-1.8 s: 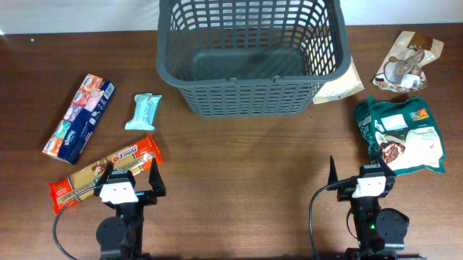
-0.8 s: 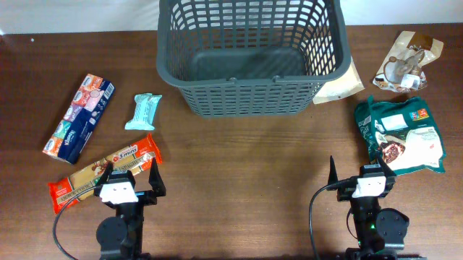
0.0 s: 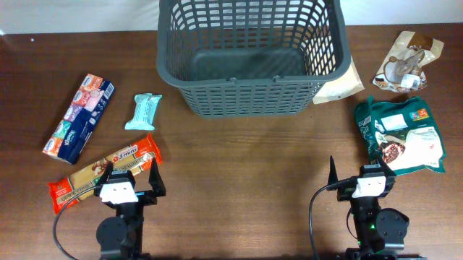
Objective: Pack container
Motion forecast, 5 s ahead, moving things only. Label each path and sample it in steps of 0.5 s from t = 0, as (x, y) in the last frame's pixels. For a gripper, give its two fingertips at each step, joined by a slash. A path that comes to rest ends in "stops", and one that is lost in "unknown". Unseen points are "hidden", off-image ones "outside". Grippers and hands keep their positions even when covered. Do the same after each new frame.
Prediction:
robot's right gripper: (333, 158)/(373, 153) (325, 159)/(366, 148) (368, 152)/(424, 146) (398, 125)/(460, 123) (402, 91)/(461, 90) (394, 74)/(447, 73) (372, 90)/(416, 82) (371, 93)/(414, 86) (369, 107)/(409, 103) (355, 131)/(392, 128) (358, 133)/(396, 130)

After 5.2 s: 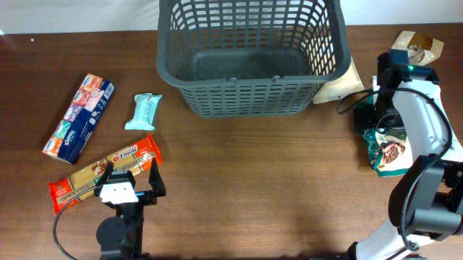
green coffee bag: (400, 136) (400, 136) (400, 136) (400, 136) (400, 136) (400, 136) (400, 136) (400, 136) (398, 134) (395, 133) (409, 108)
robot's right gripper: (364, 133)/(402, 131) (383, 133)/(421, 141) (389, 121)/(419, 143) (395, 125)/(413, 155) (416, 131)/(429, 164) (412, 118)/(425, 150) (404, 128)/(416, 160) (398, 131)/(408, 160) (402, 142)/(403, 145) (400, 139)/(401, 142) (423, 112)/(425, 116)

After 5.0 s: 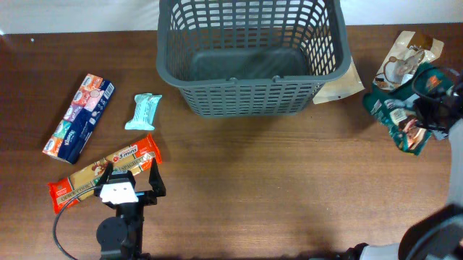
green coffee bag: (409, 108) (411, 72) (408, 35) (383, 18) (320, 17) (288, 22) (284, 32) (283, 42) (279, 60) stops
robot's right gripper: (423, 112)/(425, 116) (422, 78)/(424, 80) (434, 13)/(437, 15) (405, 6)/(408, 7) (328, 14)/(331, 15) (301, 19)/(305, 19) (288, 34)/(291, 35) (298, 43)/(301, 43) (294, 36)/(307, 37) (303, 17)/(332, 20) outside

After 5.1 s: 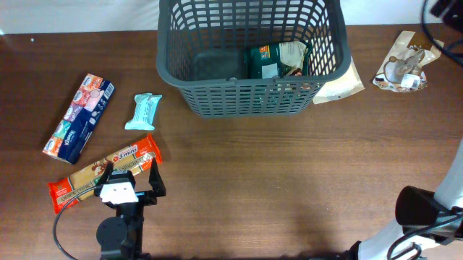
robot's right gripper: outside (434, 16)/outside (452, 32)/outside (425, 49)/(457, 68) (419, 54)/(451, 69) (409, 65)/(438, 80) (402, 72)/(430, 87) (398, 76)/(425, 90) (393, 87)/(414, 98) (402, 91)/(402, 91) (401, 93)/(401, 93)

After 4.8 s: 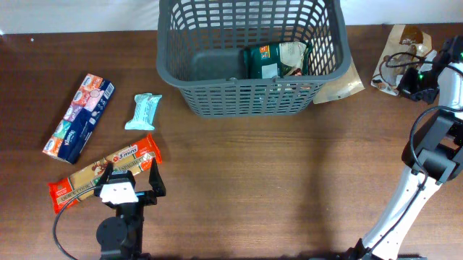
beige and brown snack pouch: (402, 60) (405, 52) (397, 88) (420, 116) (423, 120) (423, 120) (423, 120) (423, 120) (424, 122) (423, 124) (420, 124)
robot's right gripper: (400, 93)/(400, 93) (421, 69)/(421, 69) (444, 41)/(444, 41) (409, 34)/(434, 44) (437, 70)/outside (439, 84)/outside (424, 91)/(462, 107) (401, 108)/(437, 121) (395, 121)/(428, 133) (394, 129)/(427, 142) (400, 134)/(412, 139)

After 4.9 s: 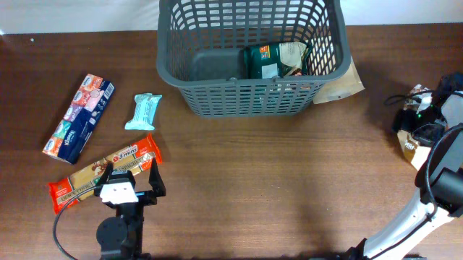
beige and brown snack pouch: (420, 126) (420, 115) (429, 80) (404, 29) (324, 18) (285, 28) (273, 40) (248, 56) (234, 59) (221, 62) (221, 62)
robot's right gripper: (393, 133)/(419, 143) (402, 134)/(403, 135) (422, 88)/(424, 89) (390, 28)/(393, 28) (305, 17)/(307, 16) (272, 36)/(274, 36) (272, 49)/(274, 49) (259, 53)/(289, 43) (305, 7)/(344, 3) (432, 6)/outside (386, 24)/(417, 27)

